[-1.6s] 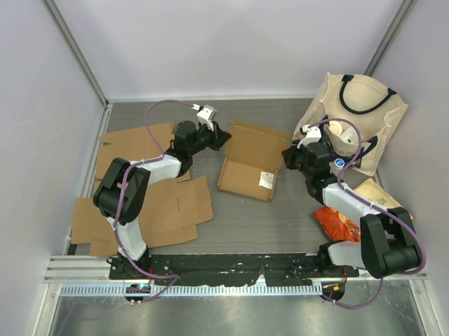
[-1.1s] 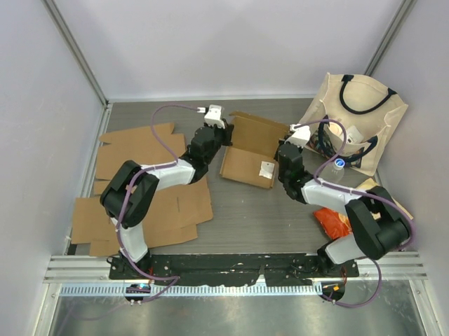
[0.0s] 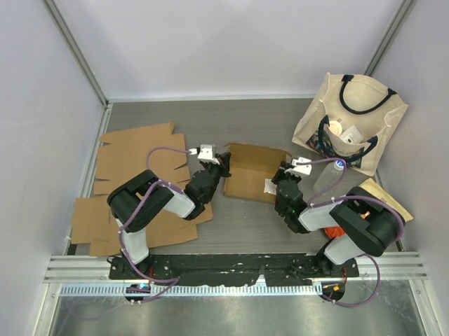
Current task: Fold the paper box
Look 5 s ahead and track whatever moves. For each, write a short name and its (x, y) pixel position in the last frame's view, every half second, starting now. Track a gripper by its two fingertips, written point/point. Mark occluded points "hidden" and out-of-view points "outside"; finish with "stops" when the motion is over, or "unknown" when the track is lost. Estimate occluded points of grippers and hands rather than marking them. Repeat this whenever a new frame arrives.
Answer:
brown cardboard box: (255, 173) (254, 179) (253, 184) (252, 185) (251, 184) (252, 179) (254, 174) (252, 173) (252, 173) (251, 174) (252, 170)
small white packet: (271, 187) (270, 188) (269, 190) (269, 190) (269, 188) (267, 188) (262, 191) stops
robot's left gripper: (228, 152)/(229, 152) (226, 165)/(227, 165) (226, 169)/(227, 169) (226, 170)/(227, 170) (226, 169)/(227, 169) (227, 167)/(227, 167) (228, 168)/(228, 168) (202, 148)/(220, 151) (223, 151)/(233, 157) (229, 152)/(233, 155) (232, 151)/(232, 151)
robot's right gripper: (284, 162)/(284, 162) (280, 168)/(288, 170) (275, 186)/(289, 190) (277, 188)/(293, 190) (278, 176)/(284, 176) (280, 167)/(280, 167) (283, 181)/(284, 182) (275, 175)/(284, 175) (280, 170)/(291, 171) (278, 168)/(283, 168) (281, 165)/(282, 165)

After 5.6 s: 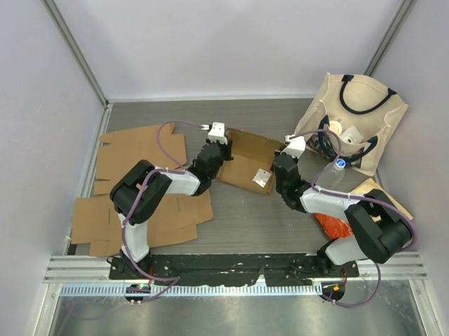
brown cardboard box: (251, 161) (246, 170) (246, 178) (247, 174) (250, 178) (250, 177) (250, 176) (252, 176) (255, 183) stops
small white packet: (262, 178) (260, 183) (261, 188) (250, 176) (238, 173) (238, 173) (238, 173) (238, 174) (240, 178) stops
robot's left gripper: (230, 139)/(230, 139) (226, 148)/(226, 148) (225, 156)/(226, 156) (225, 159)/(225, 159) (226, 161)/(226, 161) (226, 161)/(226, 161) (227, 161)/(227, 161) (228, 162)/(229, 162) (232, 165)/(232, 165) stops
robot's right gripper: (281, 154)/(281, 154) (277, 162)/(278, 163) (277, 168)/(280, 168) (276, 174)/(291, 177) (271, 148)/(288, 152) (279, 178)/(290, 178) (277, 165)/(281, 164) (280, 165)/(280, 165) (282, 178)/(285, 179) (281, 173)/(294, 176) (269, 167)/(282, 164)

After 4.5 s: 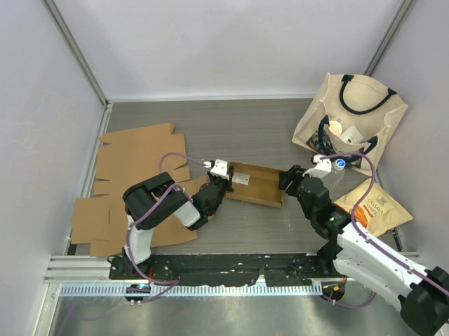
brown cardboard box: (255, 185) (255, 186) (254, 188) (253, 189) (254, 185) (256, 181) (257, 177) (259, 175) stops
robot's left gripper: (233, 167)/(233, 167) (232, 167)/(233, 167) (232, 167)/(233, 167) (233, 168)/(233, 168) (217, 181)/(230, 184) (209, 164)/(219, 167) (236, 180)/(239, 179) (238, 173)/(242, 173) (236, 176)/(241, 176) (244, 179)/(247, 180) (238, 175)/(247, 175)
robot's right gripper: (281, 173)/(294, 176) (268, 167)/(281, 164) (251, 173)/(261, 166) (244, 174)/(248, 170) (244, 176)/(244, 176) (240, 193)/(246, 189) (253, 188)/(259, 189) (274, 173)/(279, 174) (280, 181)/(282, 181) (284, 179)/(287, 179) (284, 172)/(298, 176)

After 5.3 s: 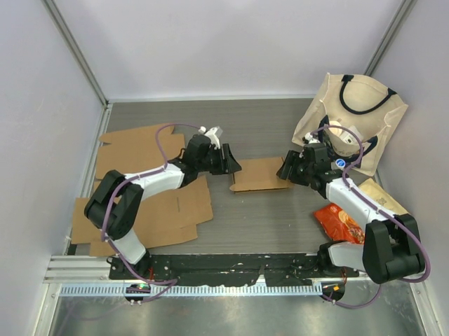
brown cardboard box: (260, 174) (255, 175) (255, 174) (254, 173) (253, 172) (252, 171) (253, 173) (253, 175) (253, 175) (251, 171) (252, 167)
robot's left gripper: (232, 169)/(241, 168) (231, 176)/(240, 174) (230, 174)/(239, 172) (222, 167)/(233, 164) (228, 173)/(238, 170) (225, 174)/(236, 172) (221, 173)/(234, 172) (226, 177)/(229, 177) (224, 178)/(231, 177) (218, 176)/(229, 172) (225, 174)/(235, 168)
robot's right gripper: (278, 174)/(291, 177) (272, 174)/(281, 179) (275, 176)/(282, 181) (275, 175)/(285, 180) (268, 175)/(276, 181) (276, 171)/(286, 175) (277, 179)/(284, 182) (278, 180)/(282, 181) (277, 178)/(282, 180) (277, 176)/(279, 176) (281, 175)/(282, 176)

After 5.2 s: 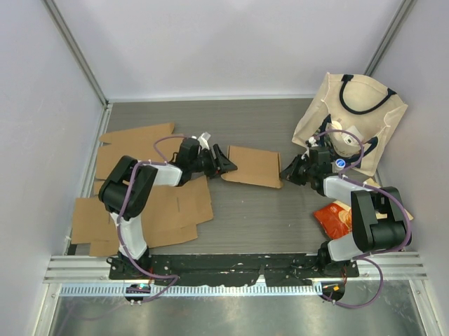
brown cardboard box: (253, 167) (249, 169) (244, 172) (243, 180) (243, 184) (243, 186) (248, 190) (253, 195) (254, 202) stops
robot's left gripper: (229, 173)/(237, 167) (229, 172)/(232, 168) (220, 175)/(223, 169) (217, 183)/(220, 176) (217, 185)/(220, 178) (217, 186)/(220, 177) (200, 168)/(208, 162) (209, 169)/(218, 171) (218, 170)/(223, 174) (222, 176)/(227, 180) (227, 179)/(228, 180)
robot's right gripper: (281, 175)/(282, 176) (277, 175)/(289, 178) (230, 188)/(245, 173) (233, 191)/(242, 175) (235, 192)/(244, 177) (237, 188)/(243, 178) (243, 197)/(248, 190) (245, 196)/(249, 189) (246, 203)/(250, 197) stops

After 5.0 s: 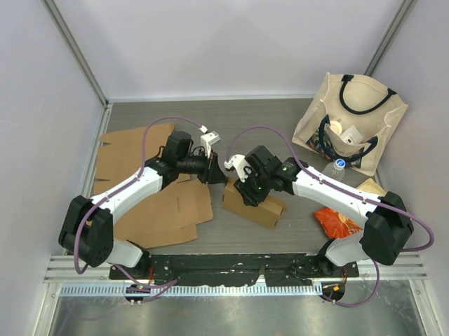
robot's right gripper: (246, 203)/(250, 197) (246, 201)/(250, 195) (243, 200)/(247, 194) (241, 198)/(246, 192) (242, 199)/(246, 192) (242, 199)/(246, 192) (240, 199)/(247, 189) (255, 192)/(268, 187) (275, 203)/(281, 202) (279, 202)/(279, 202) (279, 199)/(279, 199)

